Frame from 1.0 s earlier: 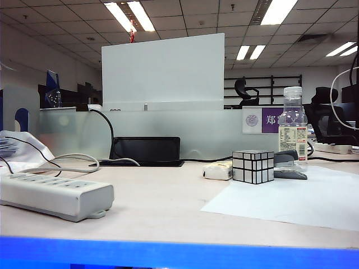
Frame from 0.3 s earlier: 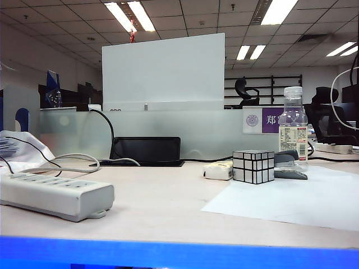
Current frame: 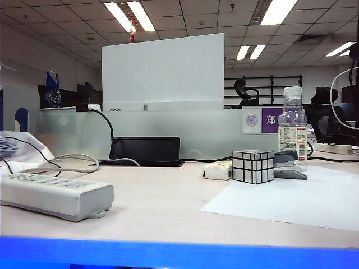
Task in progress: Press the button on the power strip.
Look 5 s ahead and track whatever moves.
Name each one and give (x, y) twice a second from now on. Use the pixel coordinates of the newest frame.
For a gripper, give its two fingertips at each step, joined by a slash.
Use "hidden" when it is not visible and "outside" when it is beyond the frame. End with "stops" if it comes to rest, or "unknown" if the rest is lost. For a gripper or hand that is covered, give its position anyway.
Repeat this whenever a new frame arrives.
robot's left gripper: outside outside outside outside (8, 136)/(8, 136) (20, 164)/(20, 164) (21, 174)/(21, 174) (24, 182)/(24, 182) (35, 161)/(35, 161) (46, 134)/(46, 134) (29, 23)/(29, 23)
robot's right gripper: (357, 37)/(357, 37) (356, 43)/(356, 43) (356, 43)/(356, 43) (356, 43)/(356, 43) (356, 43)/(356, 43) (356, 43)/(356, 43) (356, 47)/(356, 47) (356, 47)/(356, 47) (356, 47)/(356, 47) (356, 47)/(356, 47) (357, 54)/(357, 54)

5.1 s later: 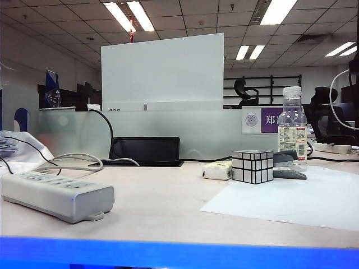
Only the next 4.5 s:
robot's right gripper: (358, 52)/(358, 52) (356, 39)/(356, 39) (356, 36)/(356, 36) (356, 33)/(356, 33) outside outside outside outside outside outside

